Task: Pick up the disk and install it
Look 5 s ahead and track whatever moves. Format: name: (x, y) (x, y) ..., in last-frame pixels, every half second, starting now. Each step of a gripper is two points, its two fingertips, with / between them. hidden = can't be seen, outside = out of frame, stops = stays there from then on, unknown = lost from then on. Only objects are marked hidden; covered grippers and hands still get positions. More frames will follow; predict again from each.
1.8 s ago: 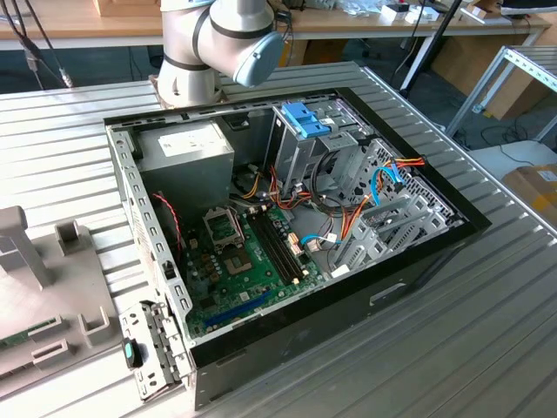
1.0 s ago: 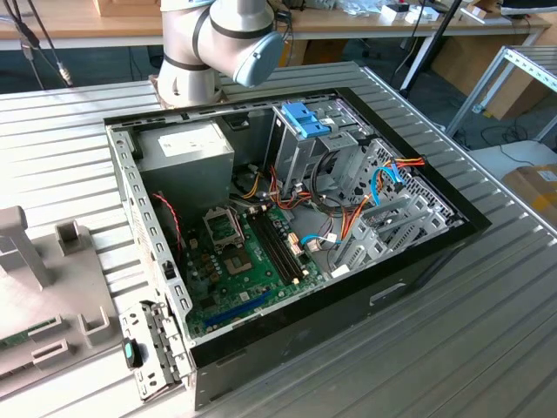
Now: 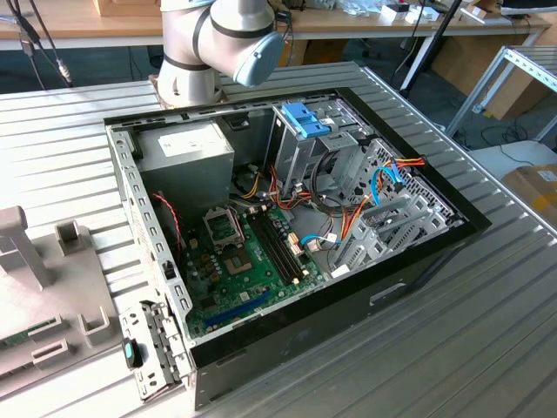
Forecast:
hard disk in blue caddy: hidden hidden hidden (5, 111) (7, 107) (9, 103) (11, 98) (13, 92) (14, 86) (20, 71) (27, 65)

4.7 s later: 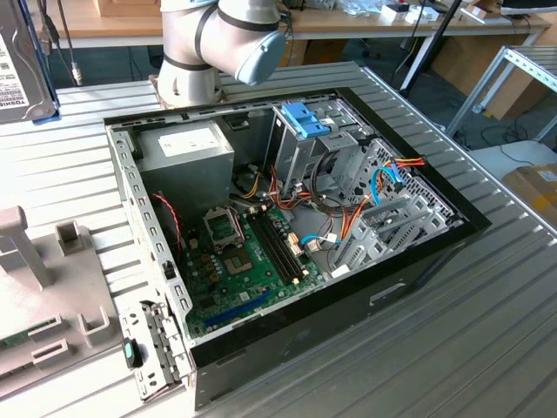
hard disk in blue caddy: (24, 66) (31, 64) (41, 61) (47, 59) (52, 58) (55, 57) (70, 55) (84, 54) (96, 53) (107, 52) (119, 51)
gripper: outside outside outside outside outside outside/(5, 4) outside/(32, 3) outside/(50, 2) outside/(80, 0) outside outside

